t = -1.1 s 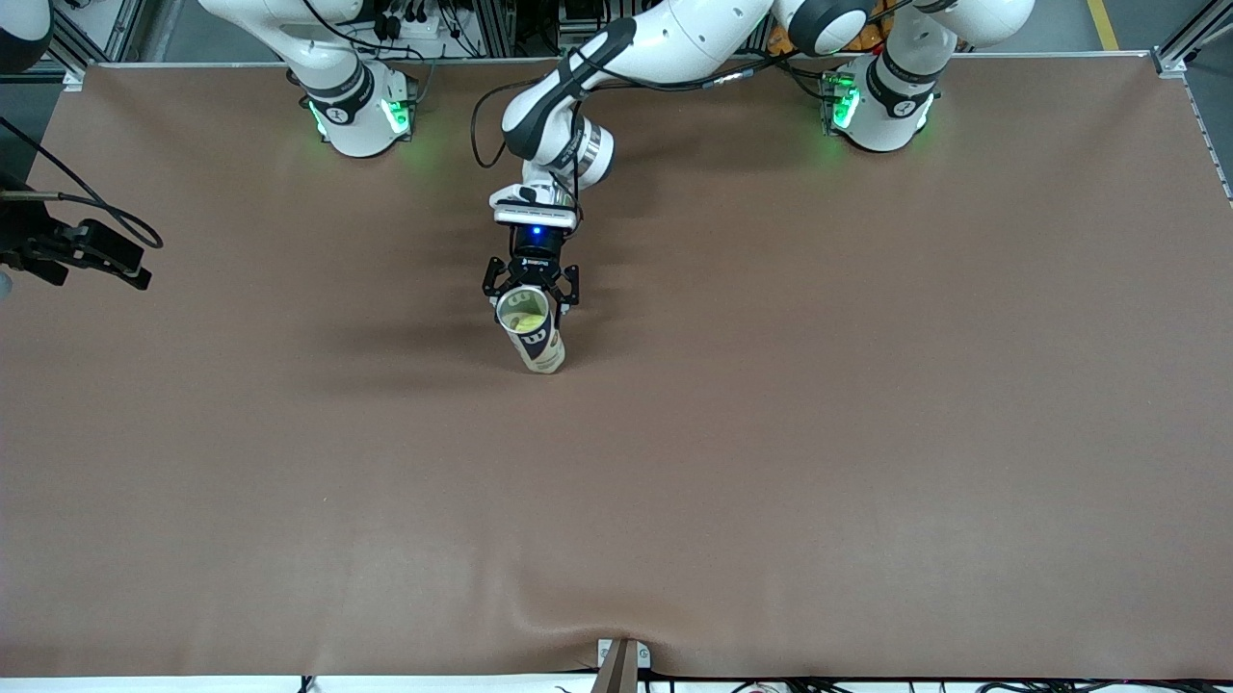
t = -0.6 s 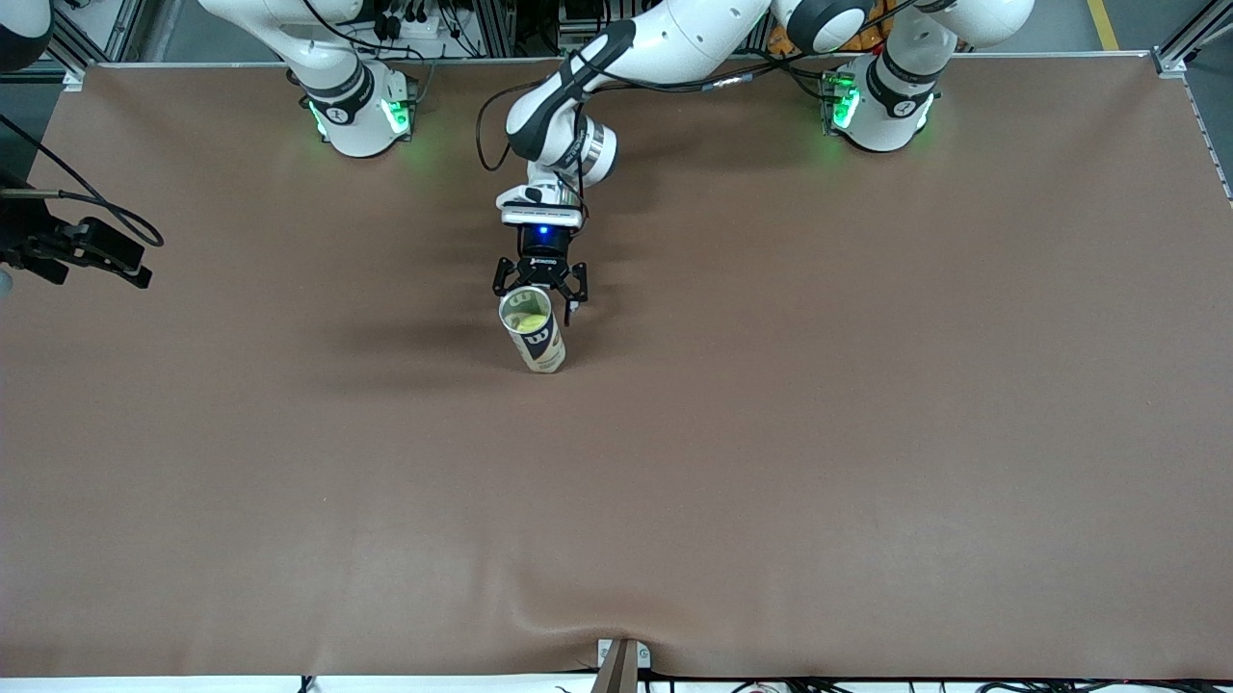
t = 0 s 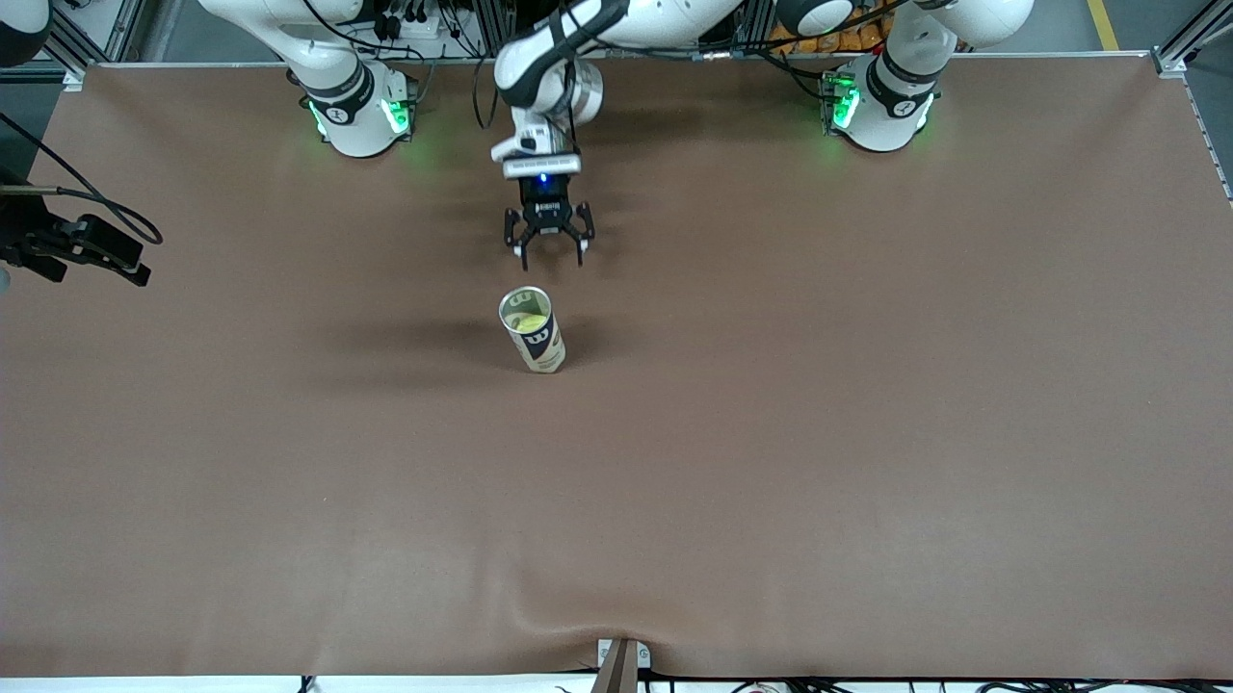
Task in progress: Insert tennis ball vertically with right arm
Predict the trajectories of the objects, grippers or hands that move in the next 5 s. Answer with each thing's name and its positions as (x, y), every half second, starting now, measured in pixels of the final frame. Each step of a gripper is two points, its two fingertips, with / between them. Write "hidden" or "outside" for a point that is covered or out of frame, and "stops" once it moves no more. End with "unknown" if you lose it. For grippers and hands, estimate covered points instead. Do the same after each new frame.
robot's left gripper: (528, 268)/(578, 263) (521, 215)/(572, 204) (514, 186)/(570, 172) (522, 178)/(584, 160) (579, 194)/(649, 173) (751, 263)/(827, 239) (927, 313)/(1003, 291) (1051, 319)/(1130, 303) (1109, 265)/(1200, 254) (1108, 242)/(1198, 235) (1064, 220)/(1152, 219)

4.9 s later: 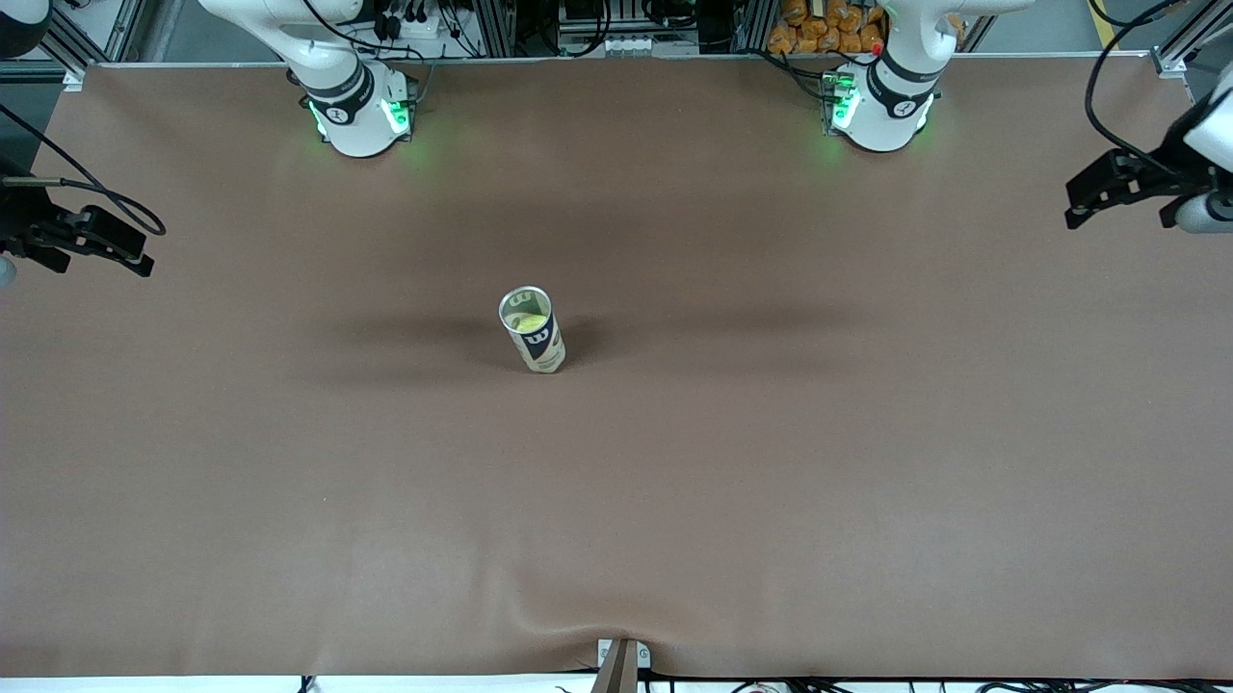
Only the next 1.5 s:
robot's left gripper: (1072, 223)/(1159, 220) (1052, 217)/(1137, 217) stops

